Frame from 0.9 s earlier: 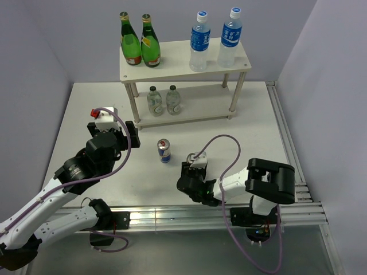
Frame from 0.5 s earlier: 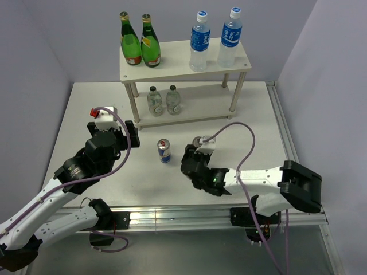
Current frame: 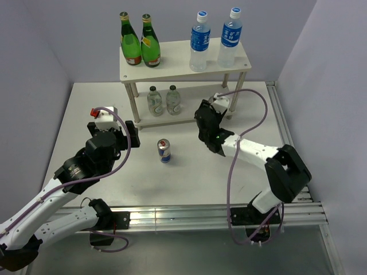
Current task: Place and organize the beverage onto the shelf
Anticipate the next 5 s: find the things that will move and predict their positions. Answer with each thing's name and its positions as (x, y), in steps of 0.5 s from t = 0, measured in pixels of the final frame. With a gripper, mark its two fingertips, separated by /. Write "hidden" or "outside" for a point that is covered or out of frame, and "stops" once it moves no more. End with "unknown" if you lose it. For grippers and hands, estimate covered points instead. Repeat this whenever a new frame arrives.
blue and silver Red Bull can: (214, 108) (218, 99) stops
robot's left gripper: (113, 130)/(136, 129) (114, 130)/(138, 129) (114, 130)/(138, 129) (114, 130)/(138, 129) (113, 130)/(137, 129) (112, 130)/(136, 129) (116, 131)/(139, 130) (146, 161)/(166, 164) (156, 152)/(175, 154) (164, 142)/(174, 143) (189, 112)/(200, 114)
robot's right gripper: (204, 107)/(215, 112) (211, 102)/(222, 106) (215, 99)/(225, 103) (215, 98)/(225, 102) (212, 95)/(228, 102) (208, 100)/(225, 105) (207, 108)/(225, 112) (198, 144)/(218, 145) (210, 151)/(230, 154) (214, 151)/(233, 154) (216, 150)/(236, 152)

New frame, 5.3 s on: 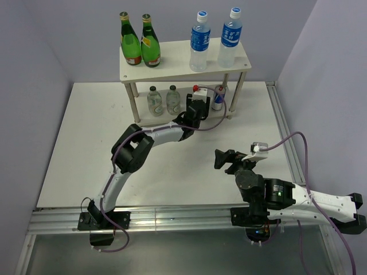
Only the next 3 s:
robot's left gripper: (195, 102)/(205, 104) (197, 98)/(207, 100) (193, 105)/(210, 109) (190, 114)/(207, 119) (177, 132)/(198, 135) (96, 122)/(116, 120) (95, 129)/(119, 129)
robot's right gripper: (216, 150)/(236, 152) (216, 150)/(236, 152) (217, 150)/(236, 152) (216, 150)/(235, 152) (215, 147)/(235, 148) (242, 125)/(262, 124) (249, 127)/(269, 125)

